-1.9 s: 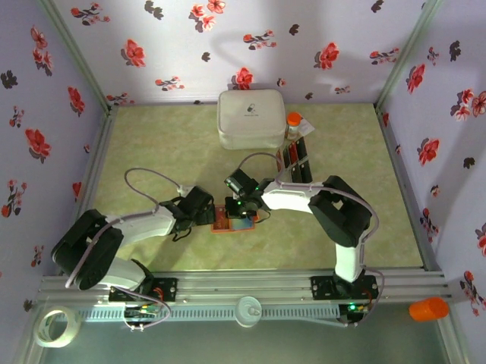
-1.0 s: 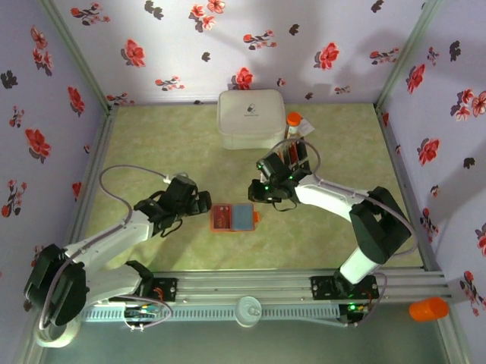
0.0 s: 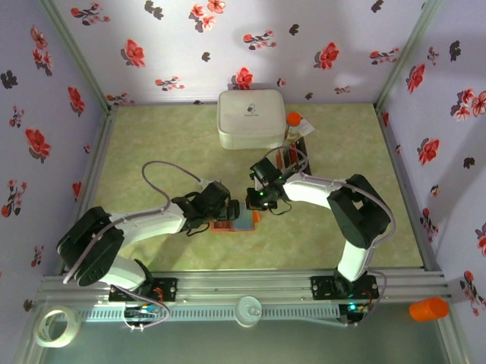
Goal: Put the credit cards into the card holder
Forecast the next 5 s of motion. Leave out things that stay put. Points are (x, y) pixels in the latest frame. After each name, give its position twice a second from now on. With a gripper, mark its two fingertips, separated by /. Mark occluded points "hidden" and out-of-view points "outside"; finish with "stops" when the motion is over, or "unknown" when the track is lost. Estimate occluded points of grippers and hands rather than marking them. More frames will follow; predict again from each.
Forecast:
robot's left gripper: (208, 209)/(234, 208) (208, 213)/(233, 212) (208, 214)/(231, 214) (208, 214)/(230, 214) (208, 214)/(230, 214) (208, 214)/(230, 214) (208, 214)/(230, 214) (208, 214)/(229, 214) (208, 213)/(230, 213) (199, 207)/(223, 205) (179, 207)/(203, 202)
robot's right gripper: (248, 207)/(250, 207) (243, 208)/(244, 208) (242, 207)/(243, 207) (238, 203)/(245, 204) (236, 205)/(243, 207) (235, 204)/(242, 206) (235, 204)/(244, 205) (233, 205)/(242, 207) (233, 206)/(238, 207) (226, 203)/(235, 206) (213, 206)/(224, 209)

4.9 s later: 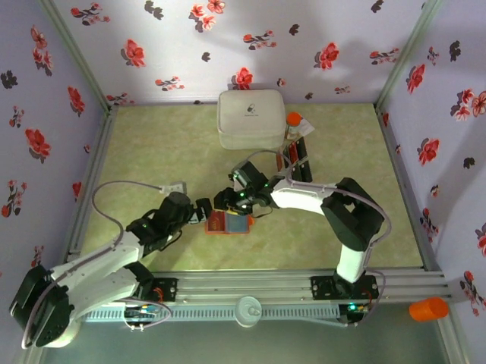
orange card holder: (228, 220) (227, 219) (226, 219) (227, 219) (228, 219) (228, 219) (232, 219) (238, 218) stops
robot's left gripper: (182, 207)/(206, 202) (174, 210)/(198, 204) (174, 212)/(198, 206) (182, 216)/(206, 211) (187, 218)/(210, 213) (189, 215)/(213, 210) stops
robot's right gripper: (216, 207)/(227, 210) (210, 207)/(221, 210) (209, 205)/(220, 209) (217, 199)/(227, 204) (240, 202)/(252, 203) (253, 214)/(256, 213) (267, 213)/(270, 213) (281, 170)/(291, 171) (298, 168)/(313, 168) (300, 151)/(329, 154) (295, 152)/(322, 155)

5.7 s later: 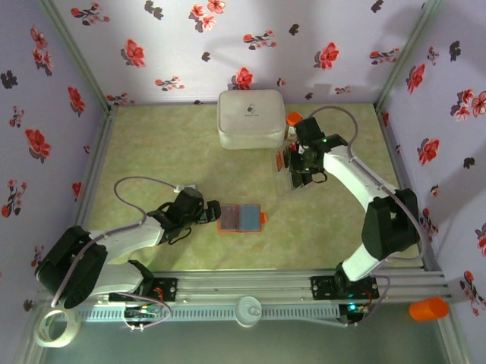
black credit card: (297, 177) (297, 177) (297, 177) (296, 176) (296, 175) (289, 173) (264, 187) (252, 193) (244, 199) (249, 202) (248, 206)
robot's left gripper: (191, 212)/(216, 207) (192, 211)/(216, 206) (192, 210)/(216, 206) (192, 210)/(216, 206) (192, 210)/(217, 205) (192, 208)/(217, 204) (191, 204)/(217, 202) (193, 206)/(219, 208) (194, 209)/(221, 213) stops
robot's right gripper: (295, 167)/(304, 168) (297, 171)/(304, 171) (297, 172)/(302, 172) (296, 171)/(298, 171) (296, 171)/(296, 171) (293, 162)/(293, 162) (266, 186)/(267, 186) (253, 190)/(254, 190) (250, 197)/(250, 197) (254, 199)/(254, 199) (252, 203)/(253, 203)

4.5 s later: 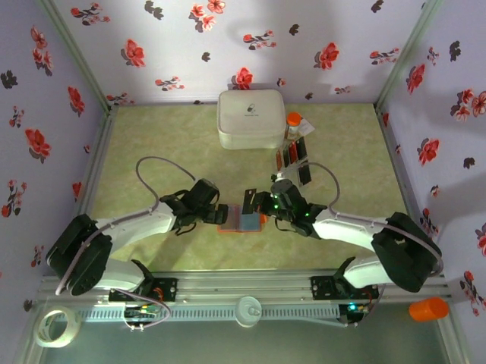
black credit card: (249, 202) (248, 206) (245, 207) (244, 207) (244, 208) (243, 209) stops
robot's left gripper: (196, 208)/(222, 212) (198, 208)/(224, 212) (197, 213)/(222, 218) (195, 215)/(221, 220) stops
robot's right gripper: (254, 199)/(254, 199) (252, 203)/(253, 203) (249, 204)/(249, 204) (248, 205)/(249, 205) (248, 206)/(248, 206) (248, 207)/(248, 207) (248, 207)/(248, 207) (248, 206)/(248, 207) (248, 206)/(248, 206) (246, 206)/(247, 207) (244, 209)/(244, 209)

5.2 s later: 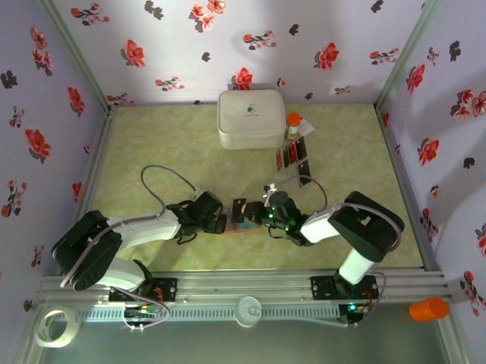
robot's left gripper: (194, 218)/(220, 221) (194, 218)/(220, 221) (194, 218)/(220, 221) (194, 218)/(220, 221) (194, 218)/(220, 221) (194, 218)/(220, 221) (195, 218)/(221, 221) (196, 217)/(221, 221) (196, 217)/(221, 221) (192, 218)/(218, 222) (184, 216)/(210, 218)
robot's right gripper: (243, 209)/(244, 209) (246, 212)/(246, 212) (247, 215)/(247, 215) (247, 215)/(248, 215) (246, 215)/(246, 215) (243, 216)/(244, 216) (245, 211)/(253, 213) (242, 211)/(244, 212) (232, 214)/(233, 214) (235, 205)/(236, 205) (239, 210)/(239, 210)

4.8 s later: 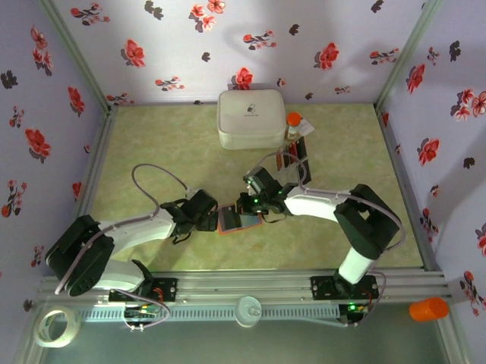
robot's right gripper: (238, 209)/(239, 209) (237, 210)/(237, 210) (231, 212)/(231, 212) (232, 205)/(233, 205) (235, 210)/(235, 210) (234, 212)/(234, 212) (233, 212)/(234, 212) (235, 207)/(235, 207) (236, 212)/(237, 212) (234, 213)/(235, 214) (240, 201)/(247, 202)

